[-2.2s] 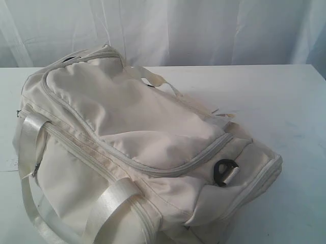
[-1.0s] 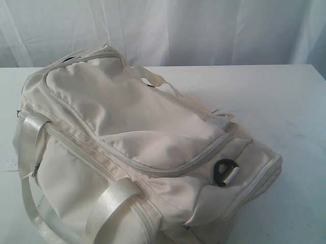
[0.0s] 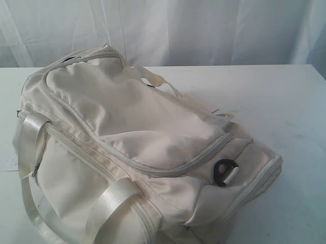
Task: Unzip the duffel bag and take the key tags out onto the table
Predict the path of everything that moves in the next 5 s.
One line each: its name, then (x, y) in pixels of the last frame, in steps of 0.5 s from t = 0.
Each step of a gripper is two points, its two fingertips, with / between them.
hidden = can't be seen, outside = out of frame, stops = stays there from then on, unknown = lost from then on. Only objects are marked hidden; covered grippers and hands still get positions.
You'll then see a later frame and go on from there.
robot's left gripper: outside outside outside outside outside (64, 153)/(64, 156) (99, 184)/(100, 190) (100, 169)/(109, 223) (107, 169)/(116, 229) (114, 159)/(127, 217) (191, 165)/outside

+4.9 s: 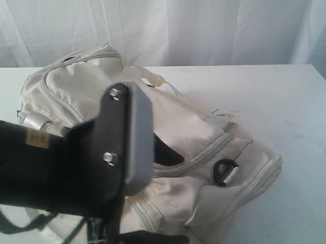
cream duffel bag: (139, 149) (139, 149) (133, 149) (126, 144) stops
robot's left gripper: (176, 161)/(187, 242) (201, 184)/outside (157, 216)/(156, 229) (121, 198)/(120, 210) (125, 200)/(123, 212) (126, 201)/(125, 213) (126, 201)/(125, 214) stops
robot's right gripper: outside outside outside (321, 94)/(321, 94) (221, 134)/(221, 134) (207, 141)/(221, 135) (194, 167)/(208, 146) (190, 170)/(203, 152) (188, 153)/(197, 142) (184, 136)/(194, 125) (172, 130)/(183, 121)

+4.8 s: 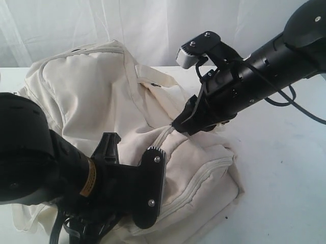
cream duffel bag: (126, 144) (126, 144) (125, 144) (122, 144) (117, 146) (112, 147) stops
robot's left gripper: (126, 203)/(125, 216) (120, 205)/(119, 217) (119, 205)/(117, 217) (103, 212)/(101, 224) (61, 203)/(60, 215) (70, 206)/(69, 243) (55, 162)/(63, 207) (78, 116)/(103, 147) (63, 119)/(88, 151) (61, 121)/(89, 150) (95, 129)/(113, 179)
robot's right gripper: (174, 129)/(185, 120) (170, 137)/(180, 127) (159, 137)/(170, 129) (134, 146)/(146, 136) (126, 143)/(138, 134) (125, 136)/(139, 127) (125, 135)/(138, 126) (124, 141)/(137, 132) (88, 196)/(112, 170) (149, 187)/(161, 152) (173, 208)/(179, 156)

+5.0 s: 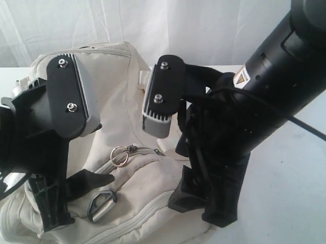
robot's left gripper: (95, 129)/(113, 179) (112, 120)/(134, 177) (119, 135)/(134, 177) (117, 145)/(128, 176) (116, 136)/(134, 183) (124, 151)/(134, 175) (119, 139)/(130, 164) (93, 156)/(102, 184) (82, 170)/(89, 198) (82, 170)/(89, 198) (79, 172)/(86, 201)
robot's right gripper: (173, 208)/(179, 156) (173, 199)/(176, 150) (171, 195)/(175, 147) (170, 195)/(175, 147) (170, 195)/(175, 147) (170, 194)/(174, 146) (170, 194)/(174, 146) (167, 193)/(173, 146) (152, 193)/(152, 142) (132, 185)/(136, 137) (138, 175)/(139, 169)

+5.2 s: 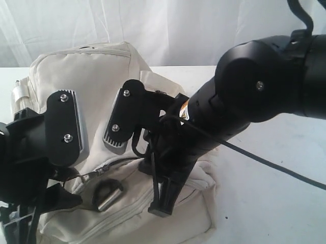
cream duffel bag: (112, 147) (111, 147) (110, 147) (110, 147) (110, 146) (113, 146) (119, 145) (129, 142) stops
robot's left gripper: (73, 175)/(80, 204) (28, 204)/(32, 236) outside outside outside/(11, 120) outside/(16, 98) (2, 75)/(20, 90) stops
robot's right gripper: (145, 170)/(146, 166) (150, 168)/(151, 164) (157, 174)/(158, 170) (162, 179)/(163, 175) (168, 187)/(169, 183) (174, 192)/(175, 188) (213, 165)/(214, 162) (241, 125)/(242, 122) (214, 120)/(229, 100) (164, 143)/(187, 106) (109, 201)/(130, 150)

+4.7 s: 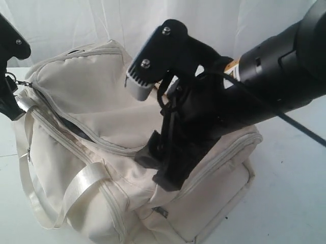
cream duffel bag: (130, 141) (130, 141) (131, 142) (132, 143) (136, 143) (145, 141) (154, 140) (156, 139) (156, 139) (157, 139) (158, 136)
robot's left gripper: (0, 75)/(18, 91) (0, 75)/(18, 91) (1, 76)/(20, 91) (3, 76)/(21, 90) (6, 75)/(24, 90) (13, 68)/(32, 83) (5, 67)/(25, 81) stops
robot's right gripper: (140, 161)/(163, 119) (94, 230)/(110, 171) (107, 231)/(115, 190) (145, 218)/(146, 209) (202, 175)/(204, 167) (251, 147)/(254, 141) (241, 138)/(260, 119) (185, 130)/(208, 102) (129, 179)/(146, 146) (128, 115)/(149, 88) (140, 79)/(162, 56)

